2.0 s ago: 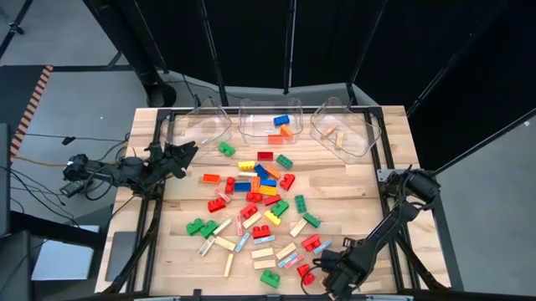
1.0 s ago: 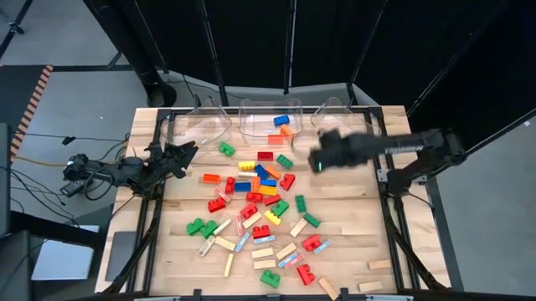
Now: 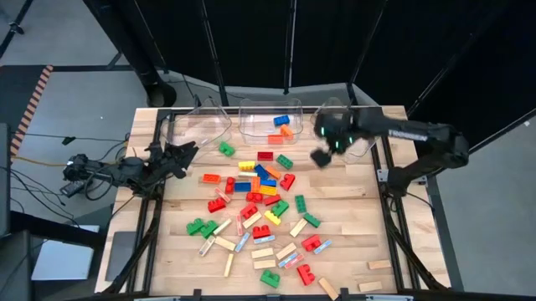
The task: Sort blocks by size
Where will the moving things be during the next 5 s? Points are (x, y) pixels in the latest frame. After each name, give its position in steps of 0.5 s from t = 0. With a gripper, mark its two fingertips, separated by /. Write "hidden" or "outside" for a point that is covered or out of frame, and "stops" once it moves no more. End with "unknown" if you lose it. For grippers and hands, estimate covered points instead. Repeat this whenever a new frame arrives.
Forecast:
plain wooden block: (328, 288) hidden hidden (328, 288) hidden hidden hidden hidden hidden (324, 120) (324, 120)
robot's right gripper: (318, 167)/(330, 157) (326, 246)/(338, 236) (324, 283)/(333, 271) (327, 293)/(335, 281) (324, 289)/(332, 278) (329, 279)/(333, 273) (335, 246)/(339, 240) (330, 151)/(335, 147) (335, 115)/(346, 110) (329, 169)/(336, 157) (361, 266)/(362, 251)

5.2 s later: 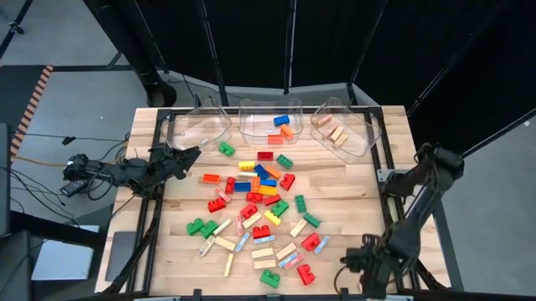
robot's right gripper: (364, 283)/(364, 267) (368, 297)/(367, 281) (366, 294)/(364, 280) (357, 283)/(357, 282) (336, 252)/(336, 251) (341, 265)/(343, 260) (339, 287)/(349, 277) (340, 279)/(351, 268) (349, 274)/(353, 270) (329, 232)/(332, 229) (348, 123)/(352, 122)

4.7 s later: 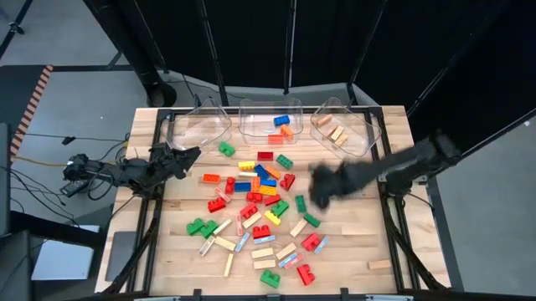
robot's right gripper: (326, 180)/(328, 177) (343, 113)/(349, 111) (332, 155)/(340, 147) (367, 231)/(367, 231) (380, 256)/(380, 256) (389, 268)/(389, 268) (377, 263)/(377, 263) (354, 226)/(354, 226) (316, 180)/(316, 180) (301, 174)/(301, 164) (308, 178)/(305, 165)

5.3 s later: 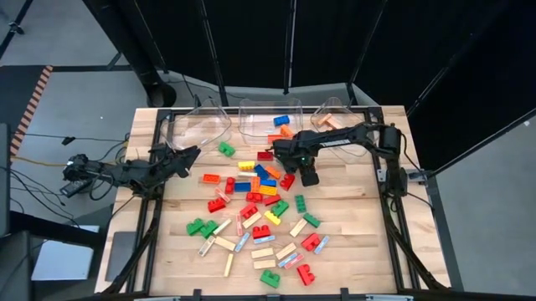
wooden block with blue side: (321, 244) (321, 244) (321, 244) (321, 244) (321, 244) (321, 244) hidden (332, 257) stops
plain wooden block: (298, 227) (298, 227) (298, 227) (298, 227) (298, 227) (298, 227) (298, 227) hidden hidden (290, 217) (290, 217)
robot's right gripper: (308, 174)/(307, 169) (309, 157)/(310, 152) (335, 124)/(339, 119) (325, 139)/(333, 130) (326, 219)/(323, 207) (318, 249)/(313, 237) (312, 242)/(309, 230) (308, 242)/(303, 230) (306, 241)/(300, 229) (307, 237)/(303, 228) (284, 199)/(283, 189)

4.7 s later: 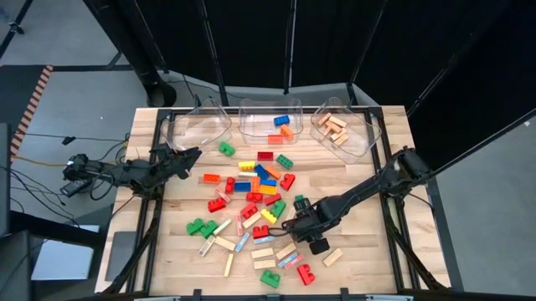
red notched block: hidden hidden (220, 115) (214, 118) (195, 129) (186, 135) stops
robot's right gripper: (304, 234)/(301, 225) (272, 157)/(275, 148) (228, 123)/(232, 114) (204, 126)/(208, 118) (205, 120)/(214, 107) (220, 154)/(224, 141) (221, 151)/(227, 140) (225, 151)/(230, 140) (213, 152)/(218, 141) (217, 155)/(222, 145) (218, 156)/(223, 147)

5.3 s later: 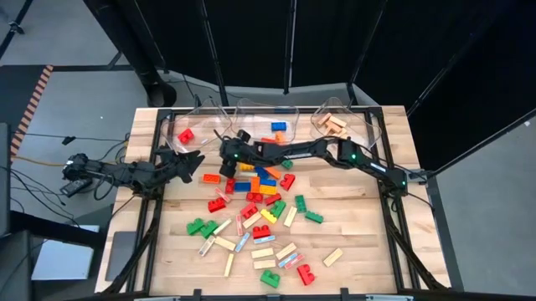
yellow brick: (246, 166) hidden hidden hidden hidden (250, 153) hidden hidden hidden hidden hidden
plain wooden block: (248, 174) hidden hidden hidden hidden (255, 168) stops
robot's right gripper: (221, 155)/(226, 146) (221, 172)/(223, 165) (248, 164)/(248, 163) (254, 156)/(255, 155) (271, 149)/(271, 148) (274, 145)/(274, 144) (252, 159)/(253, 157) (244, 163)/(251, 151) (246, 163)/(254, 153) (243, 162)/(246, 158) (253, 118)/(257, 114)

